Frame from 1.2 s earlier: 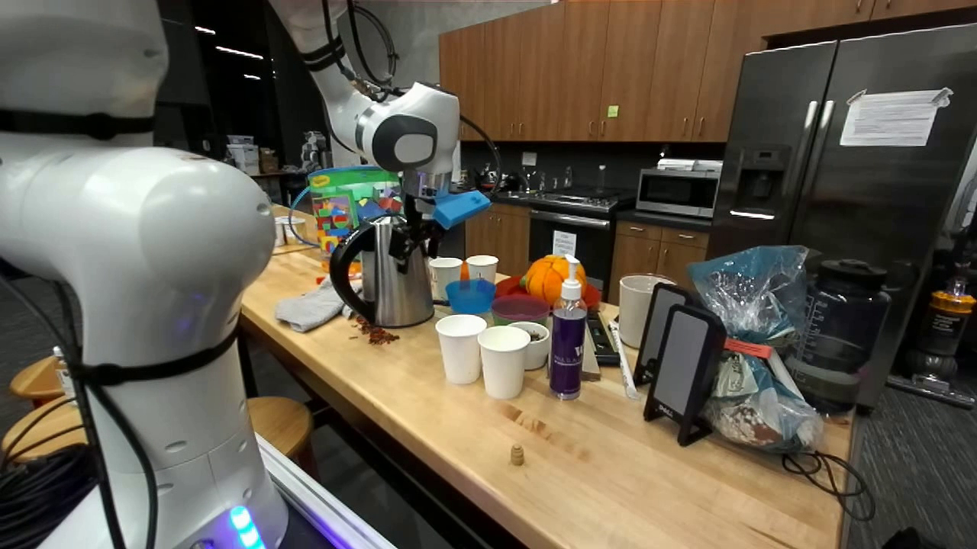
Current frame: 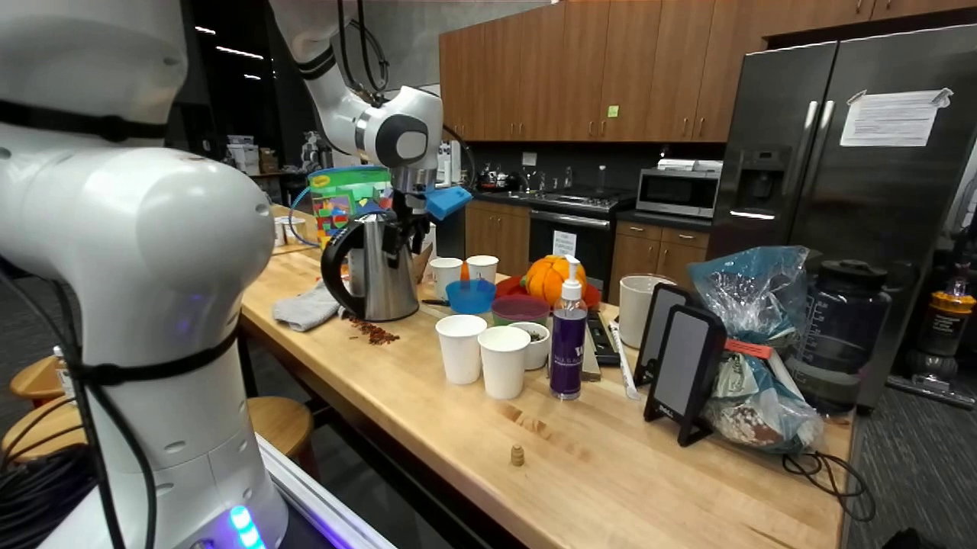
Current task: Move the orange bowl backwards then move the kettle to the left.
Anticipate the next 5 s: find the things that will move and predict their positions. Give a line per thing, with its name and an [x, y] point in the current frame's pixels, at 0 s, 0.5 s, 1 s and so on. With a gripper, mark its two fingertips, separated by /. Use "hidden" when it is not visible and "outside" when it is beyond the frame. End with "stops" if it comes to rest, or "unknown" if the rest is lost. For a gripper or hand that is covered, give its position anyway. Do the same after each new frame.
gripper: [414, 254]/[394, 268] [411, 253]/[393, 266] [409, 252]/[392, 265] [408, 252]/[391, 264] [424, 255]/[404, 267] [435, 249]/[409, 259] [428, 244]/[396, 252] [426, 250]/[386, 262] [446, 224]/[405, 241] [467, 200]/[430, 219] [467, 199]/[431, 218]

